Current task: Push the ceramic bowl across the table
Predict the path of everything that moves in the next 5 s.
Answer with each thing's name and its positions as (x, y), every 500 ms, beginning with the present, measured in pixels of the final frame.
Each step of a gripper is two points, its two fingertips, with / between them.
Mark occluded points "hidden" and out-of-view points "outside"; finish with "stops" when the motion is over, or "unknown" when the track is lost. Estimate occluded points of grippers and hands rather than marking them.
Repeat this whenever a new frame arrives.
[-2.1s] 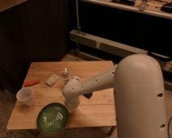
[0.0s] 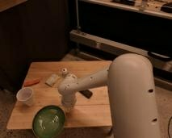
green ceramic bowl: (49, 122) (49, 122) (49, 122) (48, 122) (47, 123) (46, 123) (45, 124) stops
robot's right gripper: (66, 111)/(69, 110) (66, 111)/(68, 109) (65, 110)/(69, 107) (65, 111)/(66, 110) (64, 111)/(65, 110) (62, 112)/(63, 111) (60, 113)/(62, 111) (61, 112)/(62, 111) stops

